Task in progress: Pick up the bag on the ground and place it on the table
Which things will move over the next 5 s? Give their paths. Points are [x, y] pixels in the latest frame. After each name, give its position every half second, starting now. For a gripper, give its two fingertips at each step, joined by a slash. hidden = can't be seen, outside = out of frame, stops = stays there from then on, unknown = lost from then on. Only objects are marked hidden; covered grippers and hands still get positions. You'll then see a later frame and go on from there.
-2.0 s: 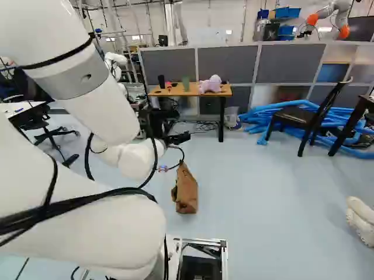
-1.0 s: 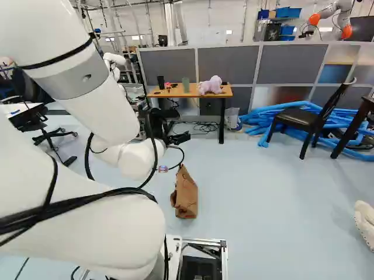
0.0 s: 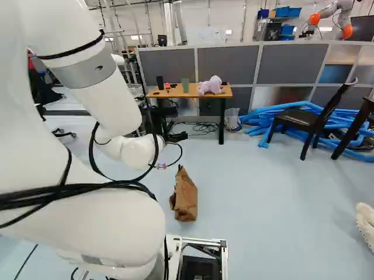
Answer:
black two-finger gripper: [187, 135]/[146, 139] [183, 138]/[147, 141] [183, 143]/[149, 146] [183, 150]/[153, 152] [183, 156]/[155, 158] [184, 163]/[158, 165] [185, 168]/[159, 170] [186, 171]/[161, 173] [187, 174]/[162, 175] [187, 176]/[163, 178] [188, 178]/[164, 180]

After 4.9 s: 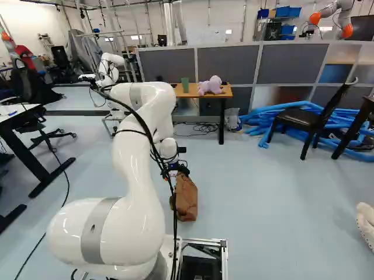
brown paper bag: [185, 197] [185, 197] [185, 197] [185, 197] [185, 197] [184, 197] [181, 199] [179, 197] [178, 195] [178, 192] [177, 189]
black two-finger gripper: [188, 177]/[164, 179] [188, 179]/[165, 181] [188, 181]/[166, 183] [188, 182]/[167, 185] [188, 185]/[169, 187] [185, 188]/[174, 190] [181, 190]/[178, 190] [181, 187]/[178, 187] [180, 184]/[178, 184] [180, 181]/[177, 181] [179, 178]/[177, 178]

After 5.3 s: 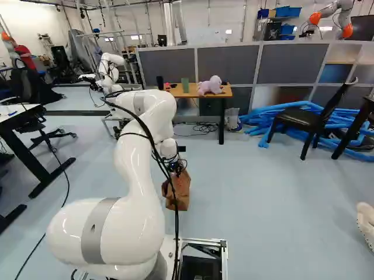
brown paper bag: [176, 187] [176, 184] [175, 178] [176, 173] [176, 168] [176, 165] [176, 163] [176, 159] [176, 153] [176, 146] [175, 142]
black two-finger gripper: [179, 177]/[176, 177] [178, 173]/[176, 173] [178, 170]/[175, 170] [178, 164]/[176, 164] [178, 160]/[176, 160] [178, 156]/[176, 156] [178, 152]/[176, 152] [178, 147]/[176, 147] [179, 141]/[176, 141] [179, 134]/[176, 134] [178, 130]/[176, 130]

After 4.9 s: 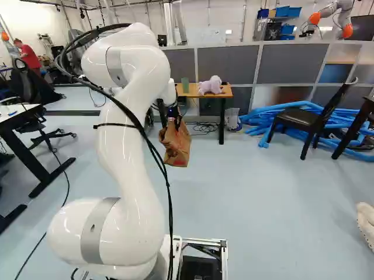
brown paper bag: [175, 142] [175, 139] [174, 136] [172, 132] [171, 129] [170, 124] [168, 120] [167, 115] [165, 110] [163, 106] [160, 100]
black two-finger gripper: [178, 131]/[176, 131] [178, 127]/[175, 127] [176, 124]/[174, 124] [176, 120]/[173, 120] [175, 116]/[172, 116] [173, 112]/[171, 112] [172, 106]/[170, 106] [171, 101]/[169, 101] [169, 96]/[167, 96] [167, 91]/[165, 91] [166, 85]/[163, 85]

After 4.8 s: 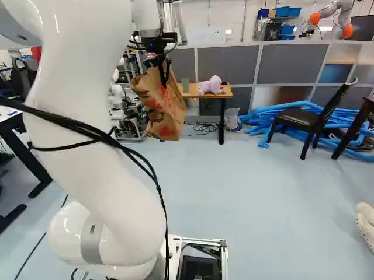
brown paper bag: [161, 103] [158, 96] [155, 90] [152, 81] [149, 73] [147, 65] stops
black two-finger gripper: [167, 87]/[164, 87] [164, 81]/[162, 81] [162, 75]/[160, 75] [159, 66]/[157, 66] [157, 57]/[155, 58] [154, 47]/[152, 48] stops

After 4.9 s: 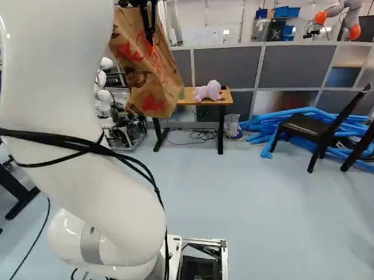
brown paper bag: [146, 62] [146, 62] [146, 62] [146, 62] [146, 62] [146, 62] [146, 62] [146, 62] [148, 62] [150, 62] [155, 61]

